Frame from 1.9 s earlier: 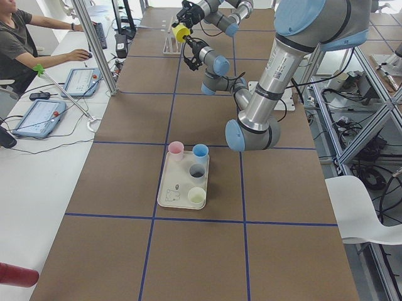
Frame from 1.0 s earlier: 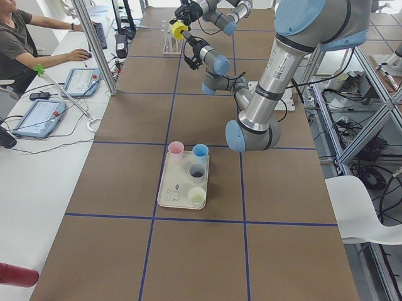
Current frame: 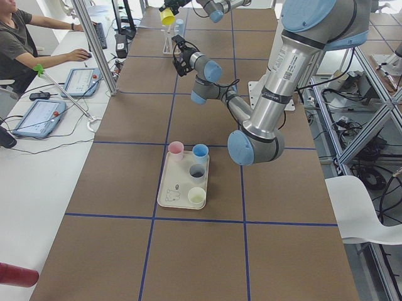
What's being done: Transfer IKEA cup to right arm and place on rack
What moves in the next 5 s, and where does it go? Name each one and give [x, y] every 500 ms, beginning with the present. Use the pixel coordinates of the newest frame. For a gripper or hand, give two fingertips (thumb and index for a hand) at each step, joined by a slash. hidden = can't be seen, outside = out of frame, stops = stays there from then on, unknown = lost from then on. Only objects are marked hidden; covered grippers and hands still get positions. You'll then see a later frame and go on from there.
yellow cup: [167, 17] [168, 15] [170, 14] [173, 16] [176, 17] [178, 19] [178, 21] stops
hand on the left: [84, 60]/[90, 56] [84, 60]/[90, 56] [84, 60]/[90, 56] [84, 60]/[90, 56] [84, 60]/[90, 56] [84, 59]/[90, 55] [85, 55]/[90, 51] [85, 51]/[90, 48] [85, 53]/[90, 50] [85, 56]/[91, 52] [85, 59]/[91, 55]
robot's left gripper: [180, 52]/[174, 37] [169, 62]/[164, 44] [167, 74]/[164, 54] [167, 77]/[164, 58] stops
robot's right gripper: [160, 11]/[163, 18] [160, 17]/[163, 17] [165, 13]/[168, 9] [170, 16]/[173, 11] [172, 21]/[175, 15] [173, 21]/[176, 15] stops

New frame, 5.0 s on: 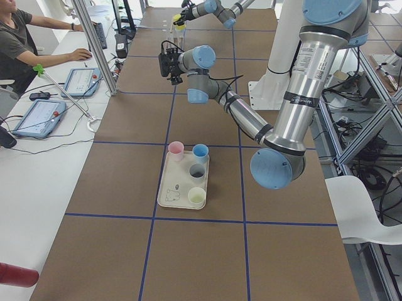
yellow cup: [179, 23] [179, 29] stops
hand on the left: [85, 59]/[91, 55] [85, 59]/[91, 55] [85, 59]/[91, 55] [85, 59]/[91, 55] [85, 58]/[91, 55] [85, 54]/[91, 50] [85, 50]/[90, 46] [85, 50]/[90, 46] [85, 50]/[90, 46] [85, 50]/[90, 46] [84, 55]/[89, 51]
robot's left gripper: [168, 78]/[165, 59] [168, 79]/[165, 59] [168, 80]/[166, 61] [169, 97]/[168, 79] [174, 123]/[177, 105] [175, 140]/[181, 124] [168, 147]/[176, 133] [165, 152]/[172, 139] [168, 156]/[174, 144] [170, 157]/[176, 147] [172, 158]/[176, 150]
robot's right gripper: [174, 24]/[177, 18] [174, 24]/[178, 16] [174, 23]/[177, 15] [175, 22]/[178, 15] [178, 24]/[180, 19] [177, 25]/[180, 25] [174, 24]/[178, 29] [172, 27]/[177, 32] stops

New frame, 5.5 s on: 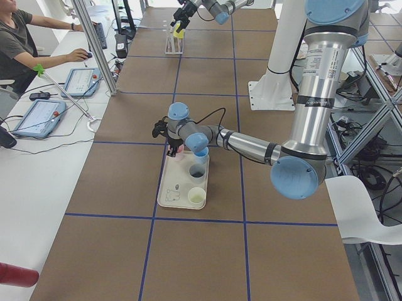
pink cup: [176, 150] [169, 150] [160, 145] [146, 121] [147, 95] [154, 73] [161, 60] [167, 52] [172, 46] [176, 43] [178, 41]
robot's left gripper: [173, 157]/[176, 152] [173, 154]/[173, 154] [159, 152]/[160, 152] [148, 127]/[148, 127] [152, 101]/[152, 100] [160, 74]/[160, 74] [164, 69]/[164, 68] [171, 57]/[171, 57] [178, 50]/[177, 50] [181, 47]/[181, 47] [183, 45]/[183, 45]
robot's right gripper: [172, 27]/[177, 33] [172, 26]/[177, 32] [171, 26]/[176, 32] [171, 25]/[176, 32] [170, 23]/[175, 31] [169, 23]/[175, 33] [172, 23]/[178, 36] [173, 30]/[178, 42] [173, 31]/[178, 44] stops

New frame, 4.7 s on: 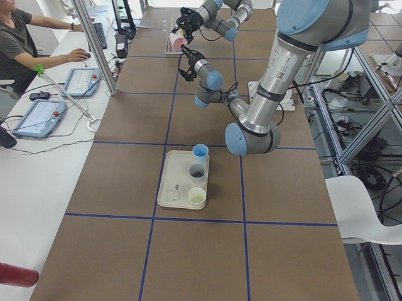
pink cup: [178, 41] [179, 41] [179, 41] [178, 41] [175, 37] [172, 34] [172, 30] [173, 24] [174, 19] [177, 21] [179, 24]
robot's left gripper: [182, 46]/[182, 46] [183, 44]/[183, 44] [184, 46]/[183, 46] [188, 51]/[181, 42] [189, 51]/[181, 41] [189, 53]/[182, 41] [184, 56]/[180, 40] [179, 66]/[175, 49] [176, 73]/[173, 55] stops
robot's right gripper: [173, 33]/[178, 46] [173, 34]/[178, 46] [172, 36]/[176, 45] [172, 34]/[175, 44] [168, 31]/[171, 40] [164, 29]/[167, 36] [166, 31]/[168, 34] [163, 26]/[166, 25] [169, 21]/[173, 17] [174, 22]/[177, 18] [176, 26]/[179, 22]

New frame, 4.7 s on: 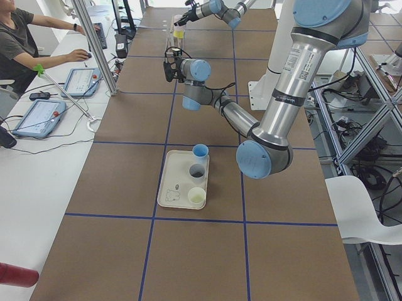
pink cup: [179, 23] [179, 25] [180, 27] [180, 31] [180, 36] stops
robot's left gripper: [176, 74]/[173, 57] [176, 75]/[173, 57] [176, 75]/[173, 57] [176, 75]/[173, 57] [175, 75]/[172, 57] [168, 92]/[167, 73] [163, 130]/[167, 111] [172, 171]/[181, 152] [180, 195]/[189, 178] [179, 211]/[188, 196] [181, 211]/[190, 197]
robot's right gripper: [175, 25]/[178, 20] [176, 28]/[179, 23] [177, 29]/[180, 24] [177, 30]/[180, 24] [177, 30]/[181, 23] [180, 28]/[183, 23] [184, 29]/[185, 26] [185, 31]/[186, 28] stops

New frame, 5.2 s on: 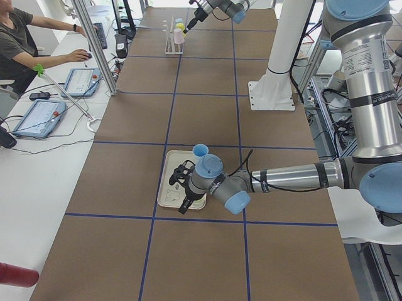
pale green cup: [197, 197] [197, 197] [197, 197] [197, 197] [193, 194] [182, 185] [156, 164] [134, 141] [134, 112] [146, 84] [157, 61]
hand on the left: [84, 60]/[89, 56] [77, 56]/[80, 51] [64, 56]/[68, 53] [48, 59]/[52, 61] [44, 60]/[48, 63] stops
hand on the right: [87, 36]/[95, 30] [82, 36]/[88, 31] [69, 42]/[74, 40] [47, 54]/[53, 55] [41, 58]/[48, 59] stops
robot's left gripper: [182, 210]/[192, 196] [184, 208]/[194, 195] [187, 207]/[195, 195] [191, 205]/[194, 200] [192, 200]/[193, 199] [183, 194]/[183, 193] [152, 177]/[152, 177] [133, 145]/[133, 144] [136, 118]/[136, 117] [151, 89]/[151, 88] [161, 62]/[161, 62]
robot's right gripper: [184, 33]/[186, 31] [184, 33]/[186, 31] [184, 33]/[186, 31] [184, 33]/[186, 31] [184, 33]/[186, 31] [184, 33]/[185, 31] [183, 33]/[185, 31] [181, 34]/[183, 34] [178, 34]/[181, 36] [176, 34]/[180, 39] [176, 30]/[180, 40]

